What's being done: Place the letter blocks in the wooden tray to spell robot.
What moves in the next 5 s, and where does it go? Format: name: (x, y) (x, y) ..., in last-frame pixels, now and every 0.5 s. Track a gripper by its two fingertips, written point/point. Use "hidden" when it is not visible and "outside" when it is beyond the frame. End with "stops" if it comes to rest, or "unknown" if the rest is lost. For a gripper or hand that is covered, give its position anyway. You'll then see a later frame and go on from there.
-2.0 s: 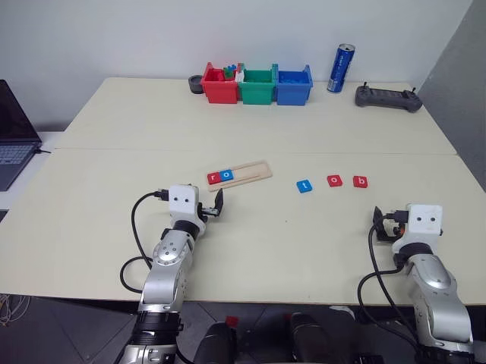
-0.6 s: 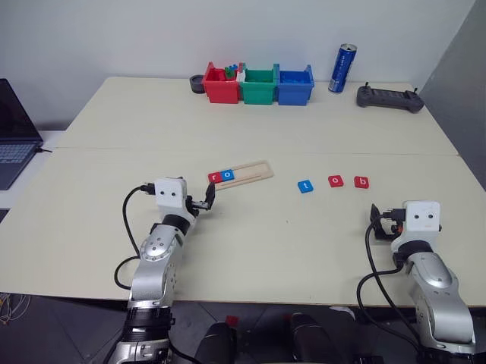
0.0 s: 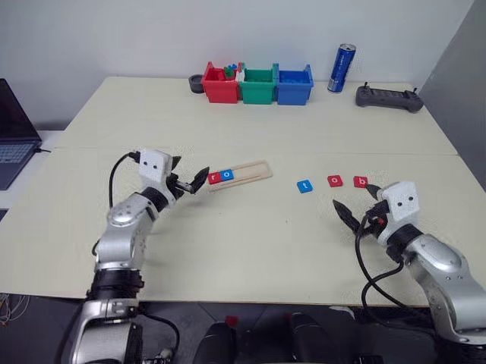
wooden tray: (240, 175) (240, 175) (240, 175) (239, 175) (237, 172) (239, 167) (239, 163) (233, 155) (245, 165) (250, 165) (254, 165)
red letter r block: (214, 177) (214, 177) (214, 177) (214, 177) (213, 173) (219, 173) (221, 174) hidden (226, 174) (231, 174) (235, 174)
blue letter o block: (226, 175) (226, 175) (226, 175) (226, 175) (225, 171) (229, 168) (229, 167) hidden (235, 168) (241, 168) (246, 168)
left gripper: (181, 156)/(210, 167) (213, 158)/(228, 179) (215, 163)/(230, 184) (212, 167)/(229, 186) (207, 167)/(225, 186) (211, 170)/(227, 190) (211, 171)/(227, 190) (207, 172)/(226, 189) (211, 171)/(230, 188) (222, 170)/(240, 185) (231, 168)/(248, 183)
right gripper: (333, 199)/(365, 185) (316, 213)/(339, 191) (311, 213)/(334, 190) (307, 212)/(331, 188) (305, 207)/(328, 182) (302, 204)/(326, 180) (301, 202)/(326, 178) (297, 203)/(320, 179) stops

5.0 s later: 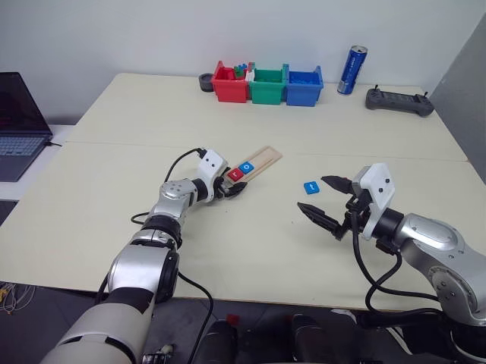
wooden tray: (254, 165) (262, 188) (270, 209) (280, 221) (277, 233) (277, 230) (279, 228) stops
red letter r block: (235, 174) (239, 193) (243, 209) (252, 219) (248, 227) (248, 225) (250, 224) stops
blue letter o block: (246, 168) (252, 189) (259, 207) (269, 218) (265, 228) (265, 226) (267, 224) stops
left gripper: (231, 168)/(248, 183) (237, 184)/(247, 205) (244, 199)/(248, 224) (254, 209)/(255, 235) (251, 217)/(250, 244) (251, 215)/(249, 243) (254, 214)/(251, 240) (256, 212)/(254, 243) (245, 200)/(243, 231) (276, 183)/(283, 216) (283, 180)/(290, 214)
right gripper: (297, 202)/(320, 178) (312, 217)/(333, 188) (323, 231)/(342, 199) (324, 245)/(338, 210) (323, 251)/(337, 216) (327, 249)/(340, 214) (326, 249)/(339, 214) (326, 248)/(339, 213) (330, 234)/(350, 205) (356, 195)/(390, 189) (354, 185)/(388, 184)

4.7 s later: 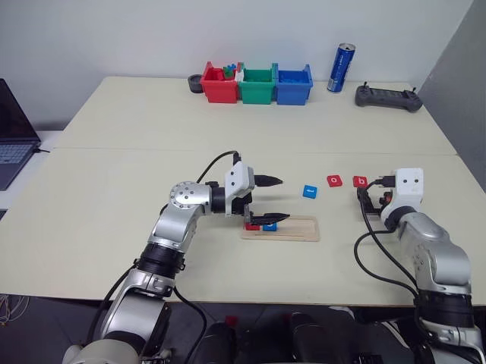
red letter b block: (361, 182) (359, 181) (357, 181) (358, 188) (355, 209) (348, 225) (351, 226) (352, 227) (351, 227) (341, 223) (306, 213)
left gripper: (283, 182)/(290, 215) (282, 179)/(289, 212) (281, 176)/(289, 209) (280, 175)/(287, 208) (278, 180)/(284, 214) (277, 188)/(281, 222) (278, 188)/(282, 222) (283, 191)/(285, 227) (284, 192)/(286, 229) (277, 192)/(279, 229) (255, 198)/(257, 233)
right gripper: (358, 188)/(393, 187) (351, 183)/(385, 182) (345, 177)/(377, 177) (351, 187)/(366, 187) (347, 208)/(363, 209) (339, 214)/(363, 214) (334, 193)/(364, 181) (342, 235)/(353, 207) (346, 241)/(350, 218) (339, 231)/(342, 216) (306, 222)/(307, 206)

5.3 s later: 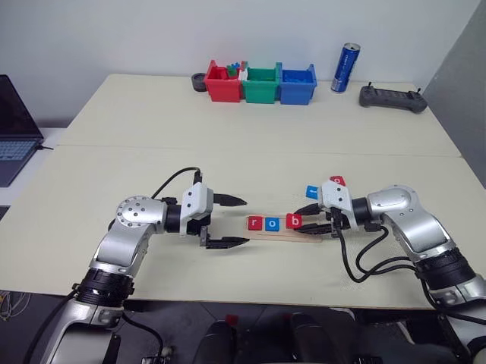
red letter b block: (294, 221) (286, 222) (287, 221) (286, 224) (286, 224) (285, 224) stops
left gripper: (248, 203)/(250, 240) (251, 202)/(254, 239) (251, 202)/(255, 238) (252, 199)/(256, 235) (254, 200)/(257, 237) (254, 201)/(257, 238) (254, 200)/(257, 237) (255, 198)/(258, 235) stops
right gripper: (293, 230)/(294, 213) (286, 231)/(286, 215) (287, 230)/(287, 213) (287, 235)/(286, 204) (294, 219)/(295, 202) (294, 220)/(294, 217) (290, 223)/(290, 221) (300, 208)/(307, 202) (314, 191)/(329, 181) (322, 179)/(341, 167) (326, 182)/(339, 177)

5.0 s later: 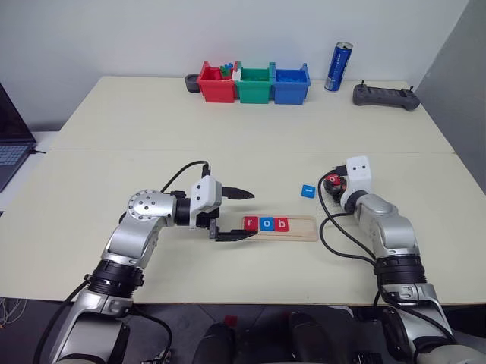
red letter o block: (333, 180) (354, 199) (346, 226) (348, 231) (351, 231) (349, 230) (348, 231) (324, 221) (302, 224) (298, 222) (298, 222)
right gripper: (326, 182)/(339, 177) (347, 201)/(361, 196) (336, 227)/(357, 214) (322, 177)/(355, 162) (328, 210)/(343, 183) (340, 238)/(342, 207) (347, 239)/(345, 223) (324, 229)/(323, 212) (302, 232)/(301, 215) (297, 231)/(297, 214) (300, 234)/(298, 204)

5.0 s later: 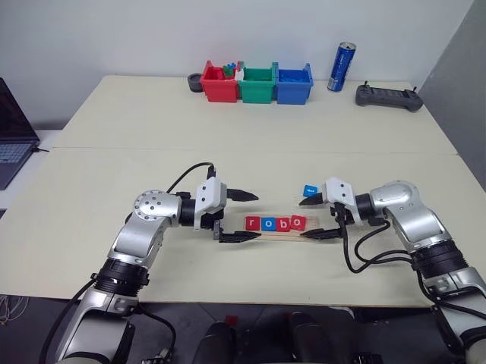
blue letter t block: (310, 191) (310, 191) (310, 191) (310, 191) (310, 191) (310, 191) (310, 191) (306, 191) (330, 203) (349, 237) (349, 237)
right gripper: (300, 234)/(298, 204) (298, 218)/(297, 208) (294, 212)/(294, 209) (291, 208)/(291, 206) (298, 200)/(301, 191) (308, 196)/(317, 171) (302, 205)/(311, 181) (302, 197)/(309, 184) (324, 208)/(335, 199) (341, 240)/(357, 236) (330, 232)/(364, 225)

